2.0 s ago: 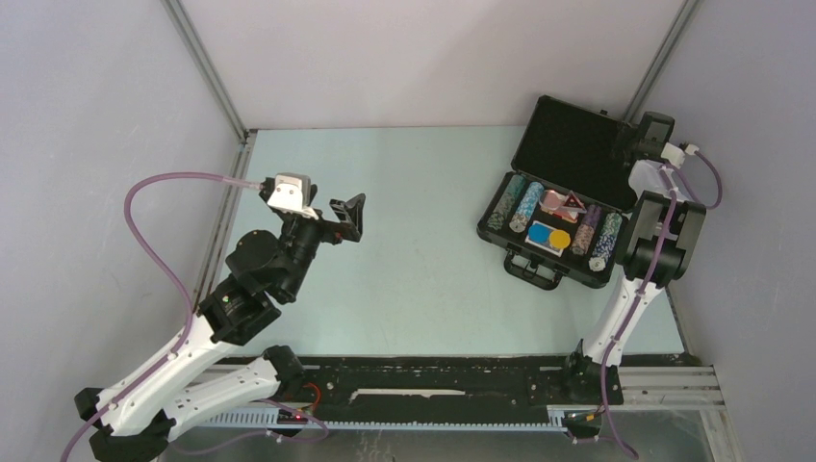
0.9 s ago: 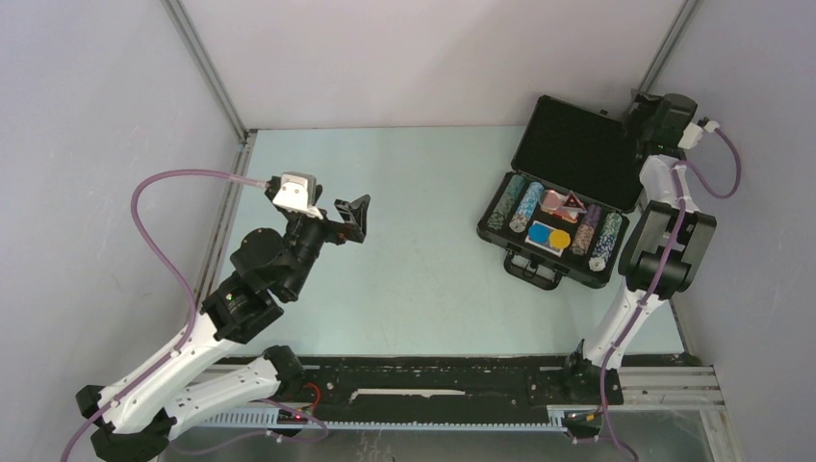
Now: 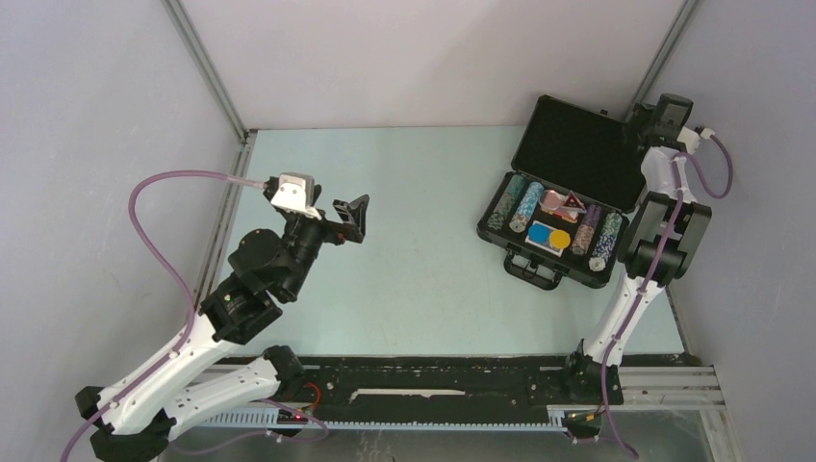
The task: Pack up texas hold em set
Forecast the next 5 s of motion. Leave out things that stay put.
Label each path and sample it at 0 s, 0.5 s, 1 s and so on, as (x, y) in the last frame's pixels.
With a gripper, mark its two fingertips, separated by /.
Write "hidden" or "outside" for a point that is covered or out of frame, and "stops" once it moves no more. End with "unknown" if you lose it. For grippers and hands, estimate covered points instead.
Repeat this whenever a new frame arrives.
black poker set case: (565, 190) (565, 190) (565, 190) (565, 193) (561, 209) (558, 222) stops
robot's left gripper: (320, 185)/(364, 194) (320, 185)/(364, 194) (321, 186)/(365, 194) (323, 186)/(367, 194) (324, 186)/(368, 195) (336, 187)/(379, 198) (401, 218)/(434, 225) (429, 271)/(458, 276) (449, 288)/(478, 294) (512, 289)/(527, 285) (522, 274)/(531, 261)
robot's right gripper: (635, 108)/(628, 126) (634, 114)/(629, 127) (629, 125)/(629, 125) (623, 133)/(623, 133) (603, 184)/(603, 186) (579, 237)/(581, 242) (563, 256)/(576, 269) (515, 260)/(544, 273) (543, 213)/(564, 230) (557, 231)/(569, 245) (560, 235)/(572, 248)

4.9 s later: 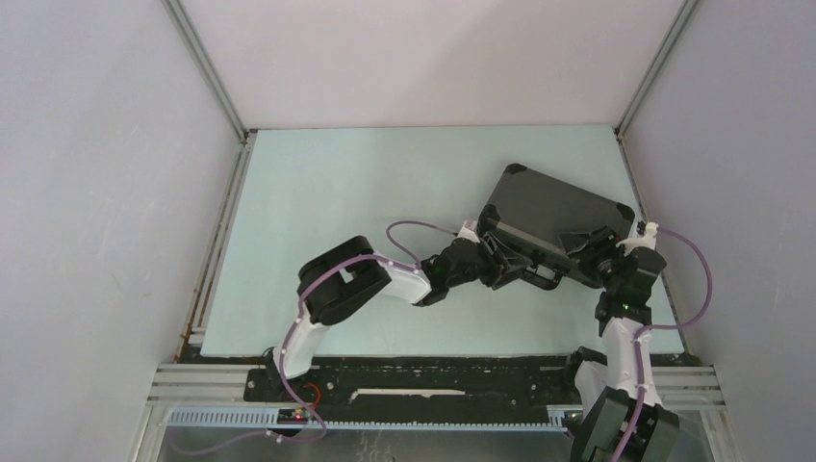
robot's left gripper: (522, 273)/(531, 261) (521, 275)/(527, 265) (531, 269)/(535, 263) (530, 270)/(534, 265) (529, 265)/(535, 260) (537, 244)/(543, 239) (525, 241)/(542, 235) (537, 192)/(544, 192) (526, 217)/(530, 216) (516, 217)/(518, 217) (513, 217)/(515, 217)
robot's right gripper: (560, 235)/(572, 248) (560, 234)/(572, 247) (560, 235)/(572, 247) (559, 234)/(572, 247) (575, 245)/(580, 252) (580, 243)/(584, 249) (579, 243)/(583, 249) (578, 244)/(582, 250) (562, 245)/(569, 251) (522, 259)/(527, 261) (533, 266)/(533, 266)

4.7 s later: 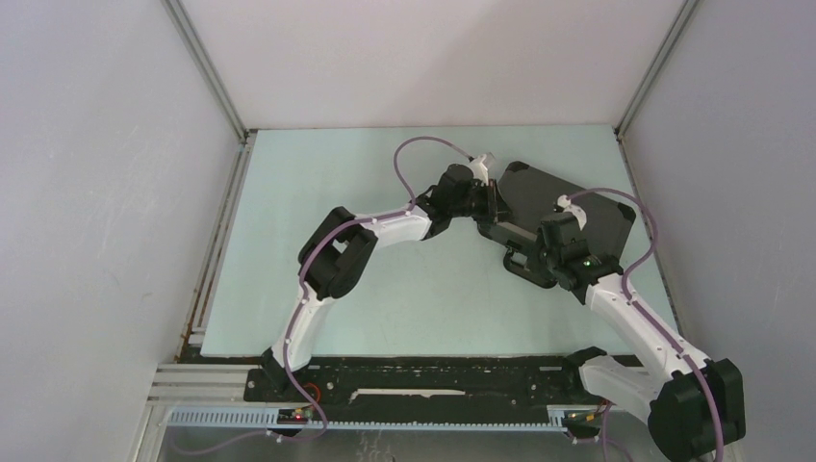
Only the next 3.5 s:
robot's left gripper: (513, 217)/(516, 217) (513, 216)/(515, 216) (510, 216)/(512, 216) (506, 214)/(508, 214) (501, 214)/(503, 214) (500, 215)/(503, 215) (458, 220)/(477, 222) (334, 191)/(365, 206)
robot's right gripper: (529, 262)/(529, 262) (537, 272)/(537, 272) (536, 266)/(536, 266) (536, 266)/(536, 266) (536, 266)/(536, 266) (539, 241)/(541, 242) (522, 247)/(545, 247) (550, 253)/(583, 242)

